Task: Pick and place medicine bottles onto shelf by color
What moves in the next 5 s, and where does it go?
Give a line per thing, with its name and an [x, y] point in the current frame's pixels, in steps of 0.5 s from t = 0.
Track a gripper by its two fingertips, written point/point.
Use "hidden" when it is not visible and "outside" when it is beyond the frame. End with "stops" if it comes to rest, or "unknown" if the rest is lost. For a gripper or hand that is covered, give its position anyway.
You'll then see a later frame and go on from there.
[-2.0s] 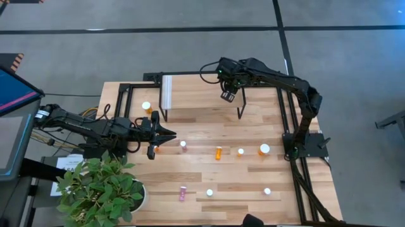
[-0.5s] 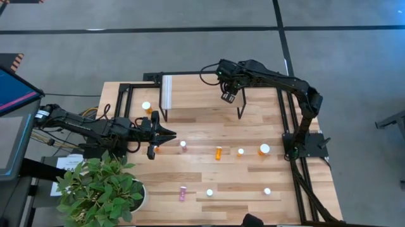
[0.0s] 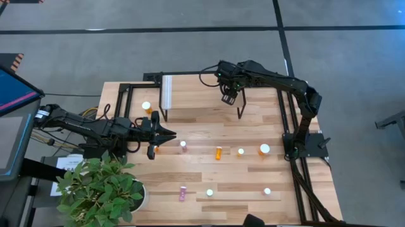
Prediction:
pink pill bottle: [184, 146] [184, 146] [184, 146] [184, 146] [184, 146] [184, 146] [184, 146] [184, 146] [184, 146] [189, 138] [197, 124]
robot's left gripper: [177, 134]/[176, 136] [177, 134]/[176, 136] [177, 138]/[176, 140] [182, 150]/[182, 152] [190, 142]/[191, 151] [184, 143]/[186, 152] [183, 139]/[185, 148] [182, 140]/[184, 148] [184, 142]/[185, 148] [190, 143]/[191, 147] [198, 111]/[199, 115]
robot's right gripper: [230, 93]/[234, 85] [233, 91]/[238, 82] [238, 111]/[243, 101] [233, 161]/[235, 150] [226, 165]/[227, 153] [225, 165]/[226, 153] stops

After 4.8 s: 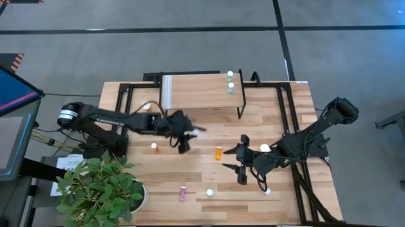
pink pill bottle: [193, 134] [203, 109] [211, 86] [210, 76] [212, 77] [216, 77] stops
robot's left gripper: [196, 130]/[197, 134] [202, 94]/[204, 98] [213, 84]/[214, 88] [212, 73]/[213, 76] [213, 73]/[214, 77] [216, 74]/[217, 77] stops

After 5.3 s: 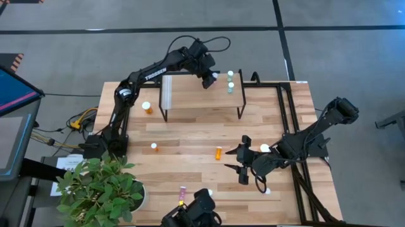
green pill bottle: [209, 194] [209, 194] [209, 194] [209, 194] [209, 194] [209, 194] [209, 194] [209, 194] [209, 194] [211, 191] [218, 170]
robot's left gripper: [214, 77]/[215, 81] [212, 76]/[215, 83] [209, 66]/[211, 73] [197, 87]/[197, 97] [170, 110]/[169, 121] [167, 119]/[166, 130] stops
robot's right gripper: [224, 165]/[226, 154] [224, 165]/[226, 154] [224, 165]/[226, 154] [224, 181]/[223, 168] [214, 194]/[213, 182] [211, 198]/[211, 187] [207, 198]/[208, 187] [208, 198]/[209, 187] [209, 197]/[210, 187] [209, 196]/[209, 189] [216, 172]/[216, 165]

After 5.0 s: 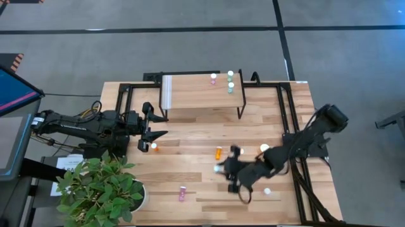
green pill bottle: [218, 170] [228, 114] [232, 98] stops
robot's right gripper: [216, 172]/[216, 165] [224, 115]/[228, 110] [228, 99]/[231, 95] [229, 98]/[232, 94] [230, 98]/[234, 95] [228, 100]/[232, 96] [228, 100]/[232, 96] [229, 101]/[235, 94] [245, 124]/[251, 116] [260, 175]/[264, 166] [267, 193]/[271, 184]

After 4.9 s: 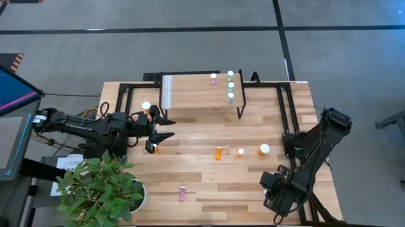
pink pill bottle: [266, 192] hidden hidden hidden hidden [221, 102] hidden hidden hidden hidden hidden
robot's right gripper: [268, 192]/[272, 183] [267, 194]/[271, 184] [266, 194]/[270, 184] [266, 191]/[268, 186] [246, 175]/[247, 169] [220, 116]/[222, 110] [214, 93]/[216, 87] [215, 89]/[217, 84] stops

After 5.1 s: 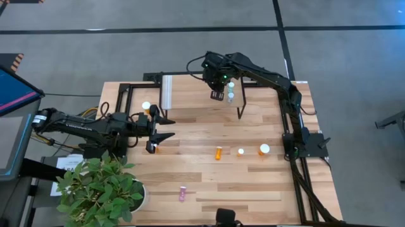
robot's left gripper: [176, 123]/[175, 133] [176, 123]/[175, 133] [176, 123]/[175, 133] [176, 123]/[175, 133] [176, 126]/[175, 136] [176, 134]/[174, 144] [179, 130]/[180, 138] [185, 159]/[186, 166] [181, 175]/[182, 182] [178, 181]/[182, 192] [179, 188]/[183, 199]
robot's right gripper: [215, 89]/[216, 84] [214, 89]/[216, 84] [215, 91]/[217, 83] [217, 87]/[220, 78] [218, 103]/[220, 93] [217, 136]/[216, 125] [227, 154]/[227, 145] [230, 161]/[230, 150] stops

